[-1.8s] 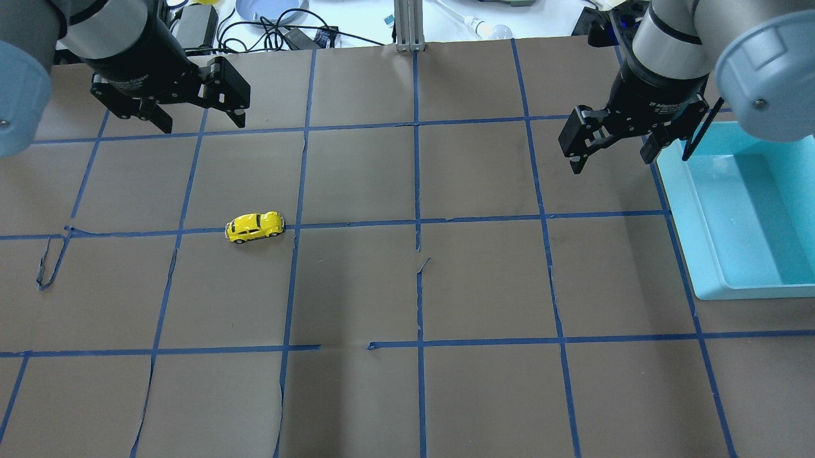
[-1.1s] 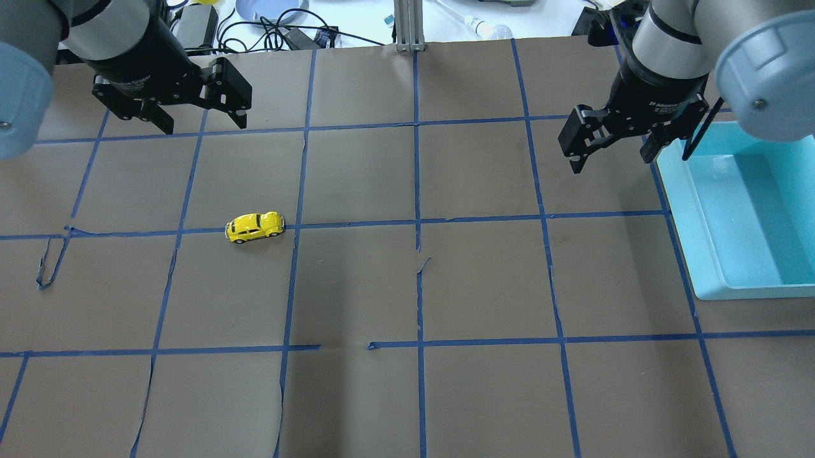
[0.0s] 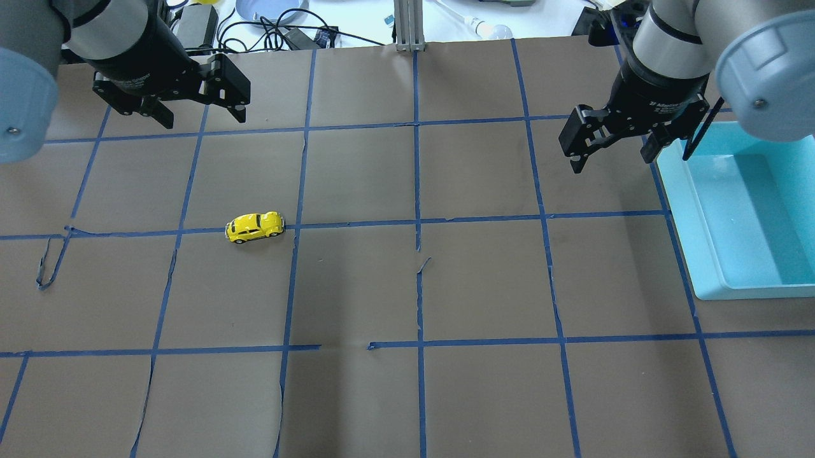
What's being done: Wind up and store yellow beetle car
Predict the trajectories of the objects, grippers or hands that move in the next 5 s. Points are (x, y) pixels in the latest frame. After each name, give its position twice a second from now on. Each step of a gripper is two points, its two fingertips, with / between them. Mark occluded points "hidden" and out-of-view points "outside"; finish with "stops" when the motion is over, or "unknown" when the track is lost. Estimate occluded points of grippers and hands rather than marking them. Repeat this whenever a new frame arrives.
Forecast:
robot's left gripper: (178, 127)/(243, 120) (182, 135)/(246, 129) (184, 142)/(248, 134) (181, 140)/(245, 133) (177, 143)/(237, 140) (182, 160)/(233, 177) (217, 187)/(240, 225) (240, 176)/(236, 217) (249, 189)/(241, 225) (252, 200)/(249, 232) (250, 206)/(249, 238)

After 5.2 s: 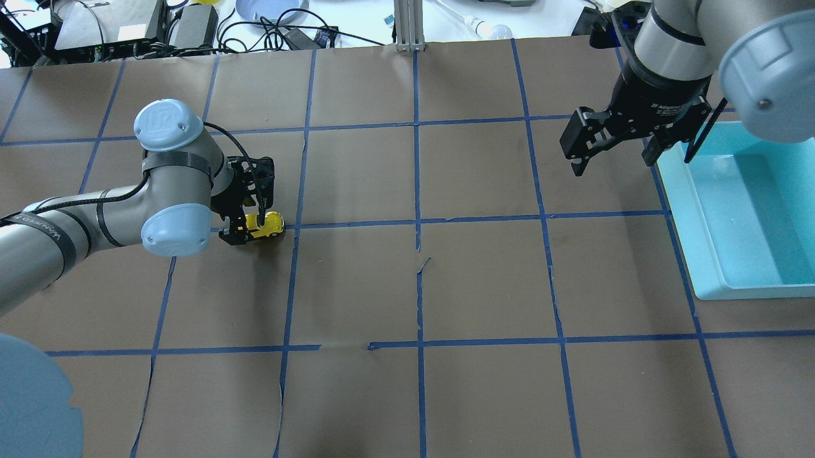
yellow beetle toy car: (255, 226) (253, 226) (244, 225) (227, 228) (218, 229) (228, 227) (243, 225) (310, 214) (416, 195) (518, 178) (544, 175)
robot's left gripper: (250, 209)/(249, 238) (249, 215)/(248, 233) (239, 216)/(237, 234) (221, 219)/(220, 237) (215, 220)/(214, 238) (203, 221)/(202, 239) (201, 211)/(198, 246) (200, 207)/(197, 246) (200, 206)/(196, 245) (199, 204)/(196, 243) (203, 199)/(203, 238)
robot's right gripper: (579, 170)/(644, 161) (578, 170)/(644, 161) (577, 167)/(643, 158) (578, 166)/(643, 157) (578, 167)/(643, 158) (578, 165)/(643, 156) (578, 164)/(643, 155) (577, 154)/(642, 145) (578, 155)/(643, 146) (579, 155)/(643, 146) (579, 142)/(636, 125)

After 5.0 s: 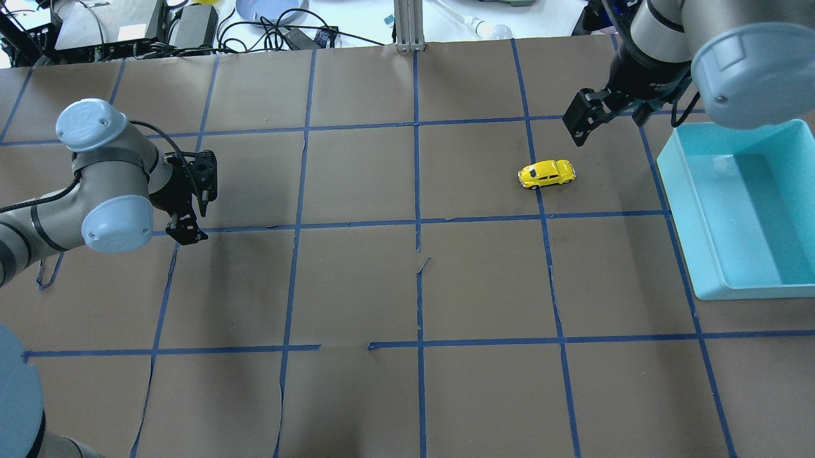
yellow beetle toy car: (546, 174) (546, 174) (546, 174) (546, 175) (546, 175) (546, 175) (554, 166) (599, 148) (709, 139) (762, 162) (754, 187)
robot's left gripper: (203, 197)/(204, 237) (215, 172)/(233, 208) (206, 127)/(251, 150) (154, 111)/(219, 121) (153, 110)/(219, 114) (147, 111)/(215, 112) stops
robot's right gripper: (579, 140)/(635, 122) (582, 130)/(613, 91) (573, 153)/(585, 111) (567, 178)/(568, 139) (556, 185)/(555, 148) (552, 192)/(550, 156) (552, 182)/(551, 164) (595, 151)/(593, 131) (726, 133)/(720, 111) (785, 172)/(775, 152) (767, 198)/(757, 179)

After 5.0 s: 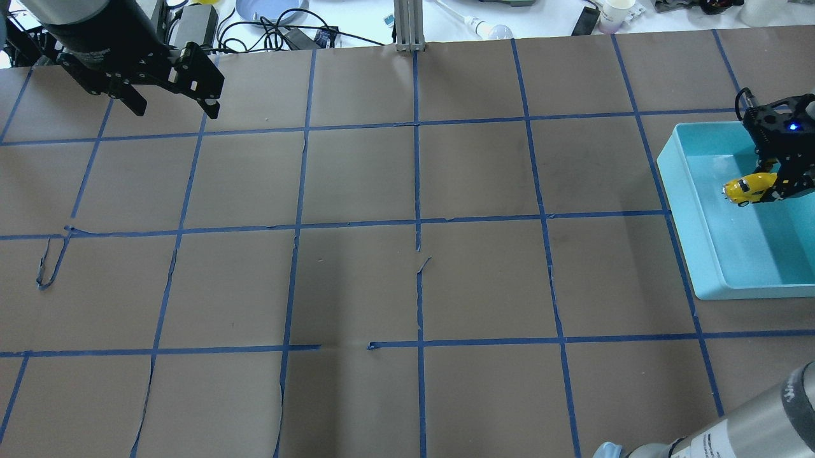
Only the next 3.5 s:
yellow beetle toy car: (753, 188) (736, 208) (732, 213) stops
robot's right gripper: (766, 199)/(756, 180) (755, 211)/(744, 192) (772, 211)/(751, 173) (796, 196)/(791, 154) (742, 167)/(784, 142) (642, 148)/(703, 143) (569, 157)/(633, 157) (570, 154)/(638, 155)

